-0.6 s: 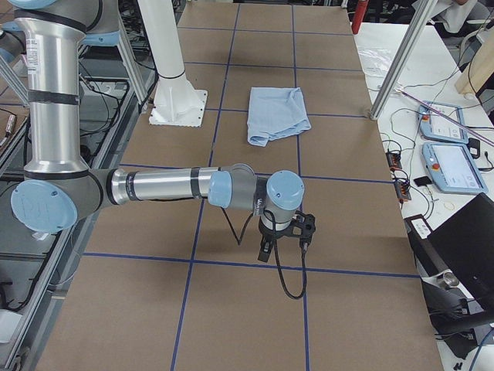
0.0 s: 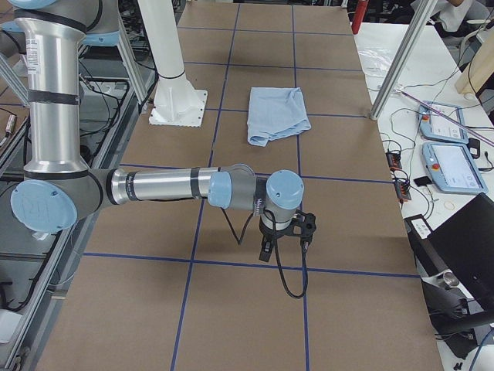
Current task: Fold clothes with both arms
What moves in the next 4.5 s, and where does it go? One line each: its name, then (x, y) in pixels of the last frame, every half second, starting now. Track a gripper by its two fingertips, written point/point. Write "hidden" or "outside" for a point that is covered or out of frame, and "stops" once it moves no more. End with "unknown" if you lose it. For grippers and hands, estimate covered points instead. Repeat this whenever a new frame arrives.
robot's right gripper: (271, 229)/(264, 255) (272, 229)/(267, 256) (275, 234)/(270, 261) stops

